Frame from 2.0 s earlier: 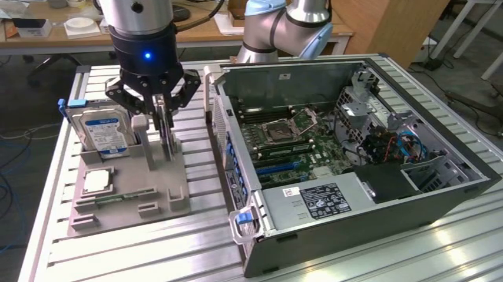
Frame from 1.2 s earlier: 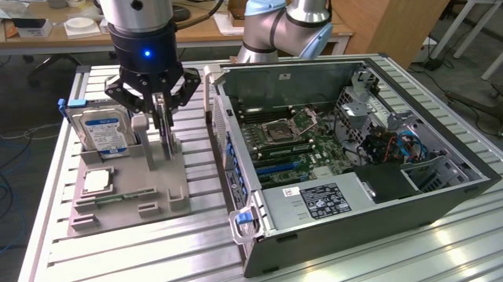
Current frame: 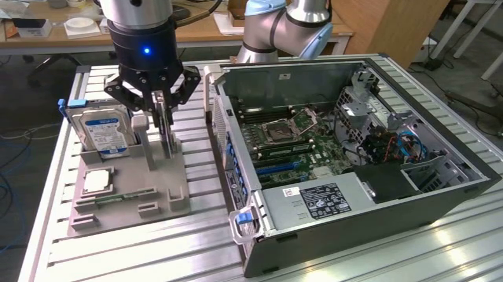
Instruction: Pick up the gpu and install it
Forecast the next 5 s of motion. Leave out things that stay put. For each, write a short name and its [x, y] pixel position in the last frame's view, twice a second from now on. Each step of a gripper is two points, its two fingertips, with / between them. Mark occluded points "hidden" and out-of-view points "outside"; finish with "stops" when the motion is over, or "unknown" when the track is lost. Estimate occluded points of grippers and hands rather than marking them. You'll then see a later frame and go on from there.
graphics card: [165, 125] [165, 124] [165, 124] [164, 123] [164, 122] [164, 120] [163, 118] [163, 117] [163, 115] stops
gripper: [169, 124]/[159, 125] [169, 123]/[159, 125] [169, 123]/[159, 125] [169, 123]/[159, 124] [169, 121]/[158, 122] [168, 119]/[158, 121] [168, 117]/[158, 119] [168, 116]/[157, 118] [168, 115]/[157, 116] stops

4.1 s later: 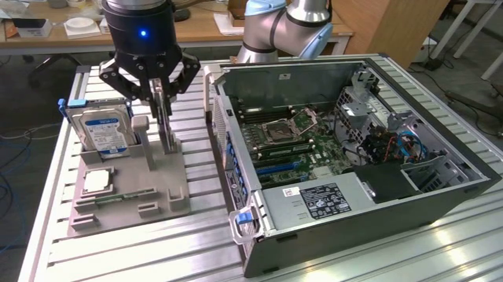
graphics card: [163, 115] [162, 113] [162, 111] [161, 110] [161, 108] [160, 105] [160, 102] [159, 99] [158, 96] [158, 93] [157, 90]
gripper: [168, 114]/[157, 116] [167, 113]/[157, 114] [167, 111]/[156, 113] [167, 109]/[156, 111] [166, 107]/[155, 108] [166, 104]/[155, 106] [166, 102]/[154, 103] [165, 100]/[154, 101] [165, 97]/[153, 99] [164, 95]/[153, 96] [164, 92]/[152, 94]

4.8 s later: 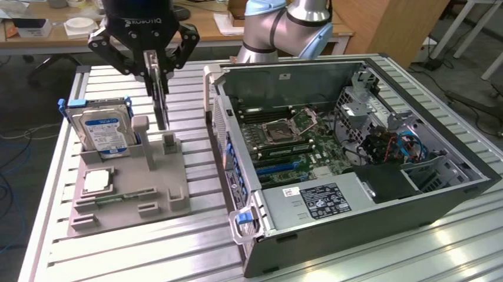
graphics card: [157, 91] [157, 90] [157, 88] [157, 87] [158, 86] [165, 86] [172, 85] [179, 85] [186, 84] [193, 84] [199, 83]
gripper: [164, 93]/[153, 95] [164, 92]/[152, 94] [164, 92]/[152, 93] [163, 89]/[152, 91] [164, 89]/[153, 91] [171, 88]/[160, 90] [179, 88]/[167, 89] [185, 87]/[173, 89] [190, 87]/[179, 88] [196, 86]/[185, 88] [202, 86]/[191, 87]

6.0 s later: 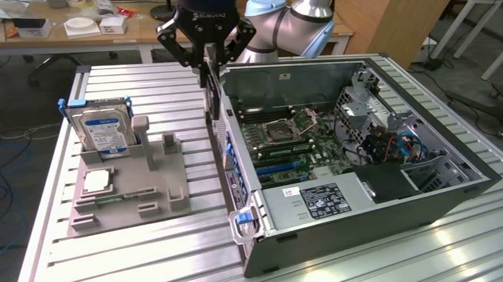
graphics card: [213, 82] [219, 82] [224, 82] [230, 82] [235, 81] [241, 81] [248, 81] [253, 81] [259, 80] [265, 80] [271, 80]
gripper: [214, 85]/[204, 86] [219, 85]/[209, 86] [223, 86]/[213, 87] [229, 85]/[219, 86] [235, 85]/[225, 86] [241, 84]/[231, 85] [246, 84]/[236, 85] [252, 83]/[242, 84] [257, 83]/[248, 84] [263, 82]/[253, 83] [268, 82]/[259, 83]

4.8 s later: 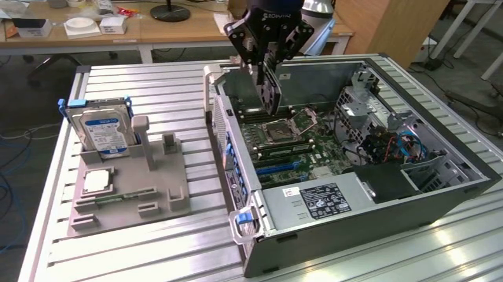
graphics card: [269, 80] [274, 80] [278, 80] [284, 79] [289, 79] [295, 78] [300, 78] [305, 78] [309, 78] [314, 78] [320, 78]
gripper: [266, 82]/[257, 83] [271, 81]/[262, 83] [277, 81]/[268, 82] [283, 80]/[274, 82] [288, 80]/[279, 81] [293, 80]/[285, 81] [298, 79]/[289, 80] [303, 79]/[294, 80] [308, 78]/[299, 79] [313, 78]/[305, 79] [319, 77]/[310, 78]

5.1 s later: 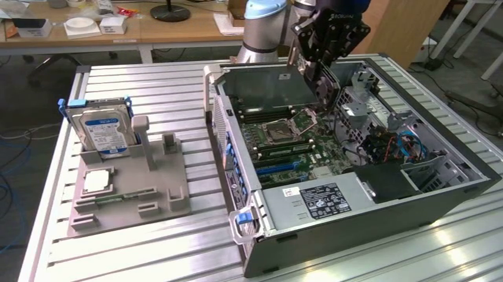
graphics card: [321, 78] [325, 77] [329, 76] [332, 75] stops
gripper: [320, 77]/[312, 78] [325, 77]/[316, 78] [329, 76]/[321, 78] [333, 76]/[325, 77] stops

